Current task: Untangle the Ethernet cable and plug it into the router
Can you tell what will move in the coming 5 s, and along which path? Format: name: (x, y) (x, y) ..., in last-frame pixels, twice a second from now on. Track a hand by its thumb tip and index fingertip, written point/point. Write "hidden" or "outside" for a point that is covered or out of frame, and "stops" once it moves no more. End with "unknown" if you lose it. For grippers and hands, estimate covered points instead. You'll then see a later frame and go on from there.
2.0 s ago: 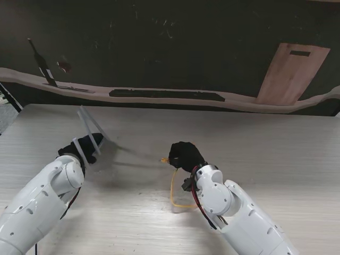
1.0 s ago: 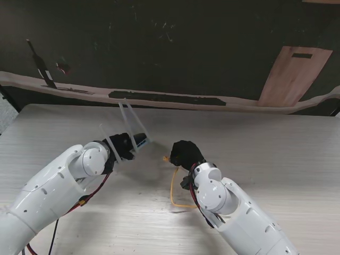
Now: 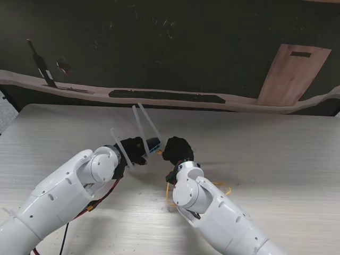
black router with white antennas: (144, 150) (146, 151) (147, 151) (148, 152) (148, 152) (149, 152) (149, 152) stops
left hand: (140, 138)/(147, 154) (141, 139)/(149, 155) (142, 139)/(149, 156) (142, 139)/(150, 156) (143, 140)/(150, 156) (143, 140)/(151, 156) (143, 140)/(151, 156) (144, 140)/(152, 156) stops
right hand: (163, 155)/(164, 151) (164, 156)/(165, 151) (165, 155)/(167, 151) (164, 154)/(166, 150) (164, 154)/(166, 150) (163, 154)/(165, 150) (162, 155)/(164, 149) (161, 154)/(163, 148) (160, 153)/(163, 147) (161, 150)/(168, 145) (165, 145)/(167, 135)

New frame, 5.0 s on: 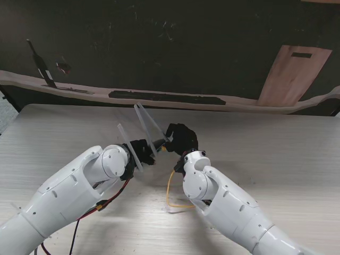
right hand: (165, 145)/(167, 134) (166, 147)/(170, 138) (165, 151)/(168, 144) (166, 150)/(166, 144) (166, 151)/(167, 144) (165, 150)/(166, 145) (164, 151)/(165, 145) (161, 151)/(163, 144) (159, 151)/(162, 143) stops

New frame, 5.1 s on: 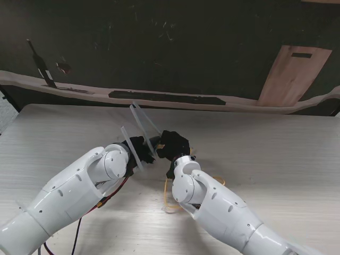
left hand: (142, 137)/(152, 154) (139, 137)/(147, 153) (141, 134)/(144, 151) (142, 137)/(141, 151) (138, 140)/(137, 152) (134, 142)/(134, 152) (132, 139)/(129, 145) (134, 134)/(126, 136) (134, 140)/(129, 139) (133, 146)/(133, 141) (137, 153)/(137, 138)
right hand: (157, 151)/(161, 143) (170, 141)/(176, 125) (178, 137)/(186, 120) (180, 135)/(188, 120) (181, 134)/(190, 119) (181, 133)/(190, 118) (181, 132)/(190, 117) (183, 135)/(190, 120) (187, 144)/(191, 133) (191, 154)/(193, 147) (193, 159)/(192, 144)

